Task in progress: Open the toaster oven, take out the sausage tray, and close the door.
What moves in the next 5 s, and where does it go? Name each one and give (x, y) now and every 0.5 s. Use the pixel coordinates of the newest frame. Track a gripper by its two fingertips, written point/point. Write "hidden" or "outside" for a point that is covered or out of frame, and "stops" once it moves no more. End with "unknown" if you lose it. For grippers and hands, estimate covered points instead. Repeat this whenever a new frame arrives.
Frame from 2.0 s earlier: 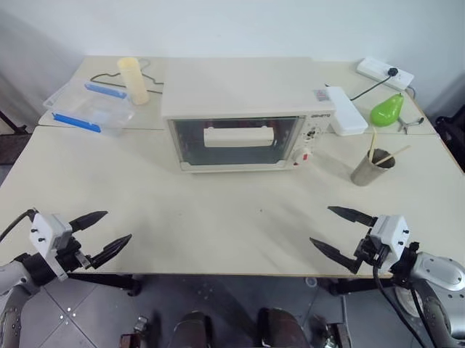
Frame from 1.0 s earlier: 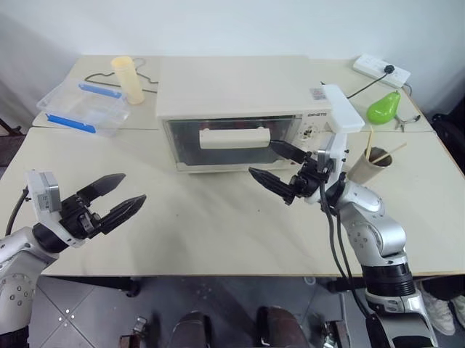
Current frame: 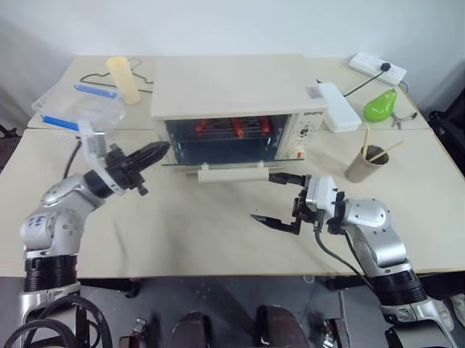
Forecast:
glass toaster oven door with white handle: (230, 167) (228, 179) (228, 189) (227, 199) (222, 201) (220, 200) (214, 196) (221, 196) (228, 197) stops
metal baking tray: (227, 128) (225, 128) (224, 128) (224, 128) (215, 128) (214, 129) (211, 130) (217, 152) (226, 158) (226, 160) (227, 166)
red sausage: (201, 124) (199, 124) (199, 124) (198, 124) (188, 125) (187, 125) (187, 126) (194, 149) (204, 156) (206, 158) (215, 166)
red sausage: (237, 125) (234, 125) (234, 125) (233, 125) (225, 126) (225, 127) (221, 128) (229, 152) (240, 159) (241, 160) (243, 164)
red sausage: (264, 123) (263, 123) (262, 123) (262, 123) (251, 122) (251, 123) (249, 125) (259, 149) (270, 154) stops
left gripper: (167, 142)/(171, 144) (168, 157)/(176, 164) (156, 168)/(170, 179) (144, 178)/(164, 195) (143, 173)/(163, 191) (148, 147)/(171, 169) (143, 118)/(164, 138) (154, 134)/(173, 152) (158, 154)/(172, 168) (172, 156)/(182, 168) (177, 161)/(184, 169)
right gripper: (264, 177)/(251, 215) (254, 161)/(246, 190) (243, 141)/(237, 158) (231, 121)/(229, 126) (214, 125)/(214, 129) (211, 133)/(211, 136) (206, 140)/(206, 142) (213, 171)/(214, 175) (225, 178)/(226, 181) (226, 179)/(227, 182) (230, 185)/(231, 188)

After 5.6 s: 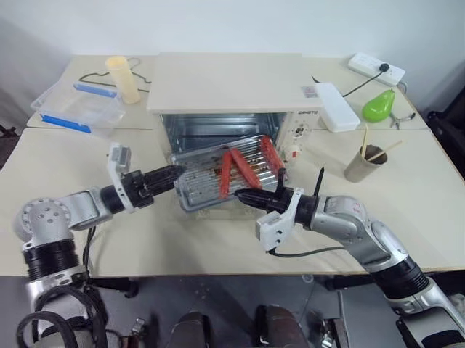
glass toaster oven door with white handle: (226, 197) (224, 196) (224, 196) (224, 196) (226, 196) (227, 196) (229, 186) (231, 166) (231, 154) (231, 142) (239, 139)
metal baking tray: (229, 173) (212, 182) (194, 192) (163, 211) (130, 197) (97, 184) (79, 180) (95, 191) (127, 211) (159, 231) (200, 224)
red sausage: (225, 175) (208, 185) (190, 195) (159, 214) (128, 206) (97, 198) (78, 198) (89, 210) (116, 228) (143, 245) (184, 236)
red sausage: (246, 169) (230, 177) (214, 186) (184, 202) (148, 185) (112, 168) (90, 163) (107, 174) (142, 195) (178, 217) (218, 217)
red sausage: (272, 156) (258, 163) (243, 171) (213, 185) (169, 165) (125, 145) (99, 139) (118, 151) (161, 175) (204, 198) (245, 205)
left gripper: (184, 167)/(186, 170) (178, 177)/(180, 179) (163, 189)/(164, 191) (134, 208)/(135, 210) (107, 203)/(108, 205) (79, 198)/(81, 199) (63, 198)/(65, 200) (78, 207)/(79, 208) (105, 220)/(107, 221) (133, 232)/(134, 234) (173, 221)/(174, 223)
right gripper: (234, 191)/(235, 194) (245, 182)/(244, 197) (259, 169)/(255, 199) (279, 164)/(273, 200) (281, 179)/(277, 201) (283, 195)/(282, 202) (278, 190)/(278, 193) (284, 177)/(283, 185) (295, 182)/(290, 205) (307, 187)/(298, 224) (319, 187)/(307, 228)

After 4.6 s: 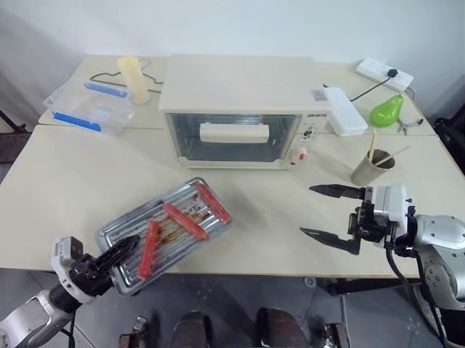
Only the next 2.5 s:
glass toaster oven door with white handle: (231, 139) (241, 139) (247, 139) (247, 139) (240, 139) (235, 138)
metal baking tray: (166, 235) (205, 224) (225, 224) (234, 222) (238, 220) (240, 218)
red sausage: (149, 249) (191, 235) (224, 234) (245, 234) (247, 232) (248, 231)
red sausage: (185, 221) (224, 217) (251, 218) (267, 215) (271, 214) (273, 213)
red sausage: (213, 203) (249, 208) (267, 217) (276, 217) (280, 217) (283, 217)
left gripper: (138, 235)/(139, 237) (178, 219)/(180, 221) (201, 215)/(202, 217) (209, 211)/(211, 217) (187, 205)/(197, 220) (174, 202)/(188, 223)
right gripper: (309, 189)/(299, 228) (321, 188)/(308, 229) (326, 191)/(313, 231) stops

